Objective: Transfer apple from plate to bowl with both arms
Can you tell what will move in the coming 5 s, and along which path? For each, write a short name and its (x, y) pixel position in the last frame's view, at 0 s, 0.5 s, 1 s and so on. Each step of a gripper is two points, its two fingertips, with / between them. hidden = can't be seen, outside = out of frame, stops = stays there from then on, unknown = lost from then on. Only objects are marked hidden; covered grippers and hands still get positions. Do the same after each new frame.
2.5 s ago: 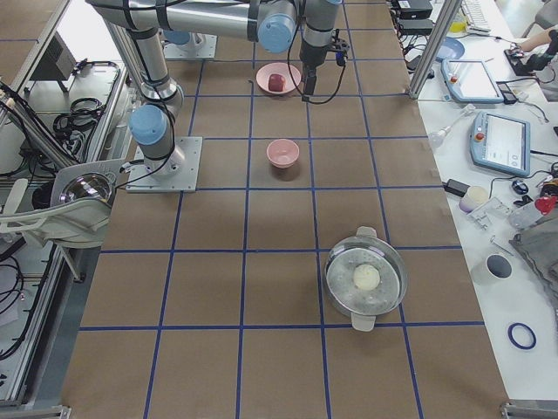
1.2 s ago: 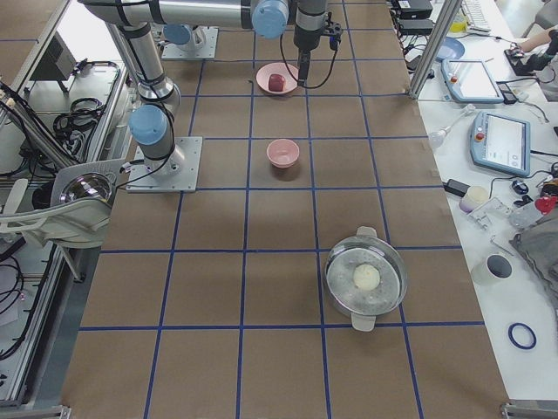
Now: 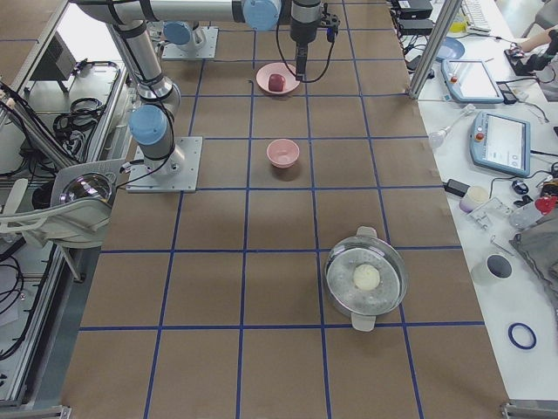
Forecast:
red apple: (276, 82) (276, 82) (276, 82) (276, 82) (276, 82) (276, 82) (276, 82) (279, 81) (283, 74) (289, 65) (295, 56)
pink bowl: (282, 153) (282, 153) (282, 153) (282, 153) (282, 153) (282, 153) (282, 153) (282, 153) (286, 145) (291, 131) (296, 118)
pink plate: (278, 79) (278, 79) (278, 79) (278, 79) (278, 79) (278, 79) (278, 79) (281, 78) (286, 77) (292, 76) (297, 75)
robot's left gripper: outside outside outside (300, 3)/(302, 13) (287, 43)/(289, 55) (280, 64)/(282, 77) (279, 77)/(279, 90) (281, 81)/(280, 92) (290, 72)/(290, 81) (296, 61)/(296, 70) (297, 59)/(297, 68)
robot's right gripper: (300, 62)/(299, 80) (300, 62)/(299, 80) (300, 62)/(299, 80) (302, 71)/(299, 90) (297, 110)/(291, 130) (289, 136)/(282, 155) (285, 150)/(280, 169) (281, 156)/(277, 172) (281, 164)/(281, 165) (295, 151)/(295, 152) (296, 130)/(296, 131)

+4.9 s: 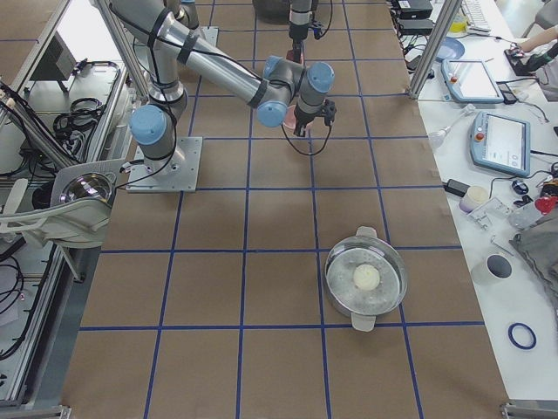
red apple: (295, 56) (296, 54) (297, 53) hidden hidden hidden hidden hidden hidden (283, 103) (283, 103)
pink bowl: (296, 119) (291, 111) (287, 104) stops
robot's left gripper: (297, 59)/(297, 68) (303, 53)/(300, 64) (303, 53)/(302, 63) (303, 55)/(303, 65) (299, 62)/(302, 72) (287, 77)/(292, 87) (281, 94)/(286, 104) (281, 99)/(285, 109) (282, 98)/(286, 109) (290, 83)/(295, 94) (288, 49)/(290, 60)
robot's right gripper: (297, 133)/(296, 134) (290, 114)/(290, 115) (283, 115)/(283, 116) (281, 115)/(281, 116) (290, 105)/(289, 117) (304, 112)/(302, 130) (306, 117)/(302, 135) (306, 110)/(302, 128) (312, 99)/(309, 117) (313, 97)/(309, 115) (313, 80)/(310, 98)

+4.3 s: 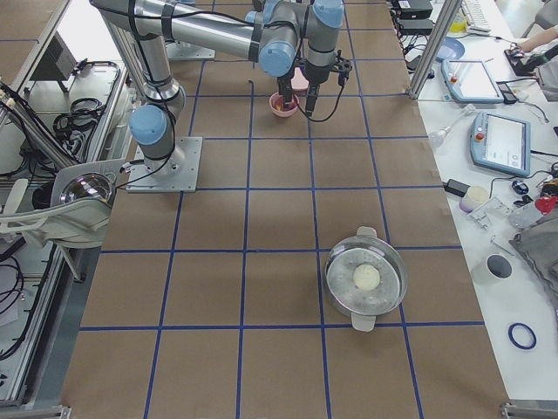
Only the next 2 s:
robot's left gripper: (285, 92)/(289, 105) (291, 69)/(294, 80) (285, 25)/(286, 35) outside outside
robot's right gripper: (312, 97)/(309, 115) (313, 92)/(309, 110) (310, 67)/(308, 84) (306, 62)/(305, 79) (305, 62)/(305, 79)

